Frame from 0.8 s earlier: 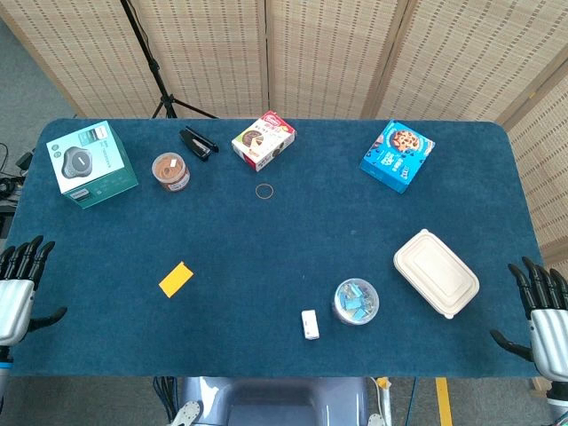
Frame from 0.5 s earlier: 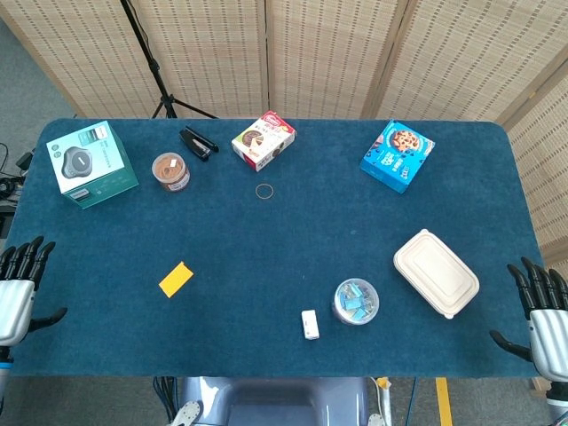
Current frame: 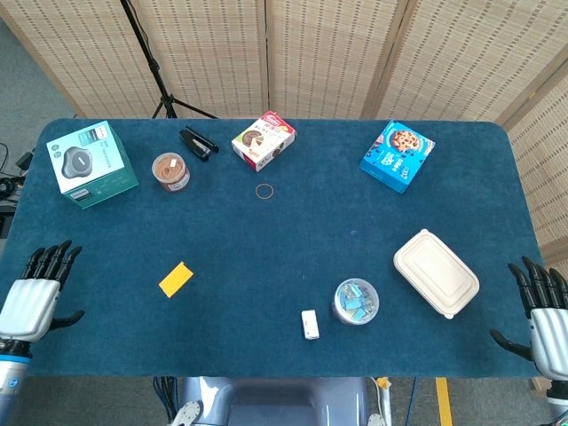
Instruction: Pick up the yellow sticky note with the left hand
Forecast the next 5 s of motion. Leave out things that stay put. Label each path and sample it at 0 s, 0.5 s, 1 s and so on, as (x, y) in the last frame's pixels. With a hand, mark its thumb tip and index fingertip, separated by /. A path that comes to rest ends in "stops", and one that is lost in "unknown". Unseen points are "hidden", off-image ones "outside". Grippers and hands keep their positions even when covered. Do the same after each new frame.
yellow sticky note: (176, 280) (176, 280) (176, 280) (176, 279) (176, 278) (176, 278) (177, 278) (177, 277) (177, 276) (179, 274) (189, 265)
left hand: (84, 311)/(82, 247) (130, 308)/(139, 250) (152, 305)/(163, 249) (170, 299)/(182, 245) (173, 291)/(183, 244) (173, 290)/(179, 261) (172, 290)/(173, 278) (171, 288)/(170, 282) (170, 284)/(168, 282) (172, 280)/(170, 276) (188, 262)/(189, 258)

